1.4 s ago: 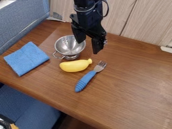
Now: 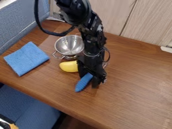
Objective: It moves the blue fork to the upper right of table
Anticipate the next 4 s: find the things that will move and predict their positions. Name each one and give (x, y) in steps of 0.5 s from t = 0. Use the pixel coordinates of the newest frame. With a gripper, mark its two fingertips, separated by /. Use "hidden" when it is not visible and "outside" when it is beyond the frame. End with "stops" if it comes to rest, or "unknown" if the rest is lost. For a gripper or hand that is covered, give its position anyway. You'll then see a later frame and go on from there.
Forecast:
fork with blue handle: (90, 76) (92, 79) (89, 82) (103, 70) (127, 53) (138, 58) (143, 60) stops
black robot gripper: (82, 78)/(95, 88) (85, 80)/(93, 86) (82, 82)/(90, 89) (97, 71)/(107, 77) (120, 55)/(131, 60) (131, 60)/(141, 65) (137, 63)/(147, 67) (132, 62)/(148, 67) (129, 61)/(148, 68)

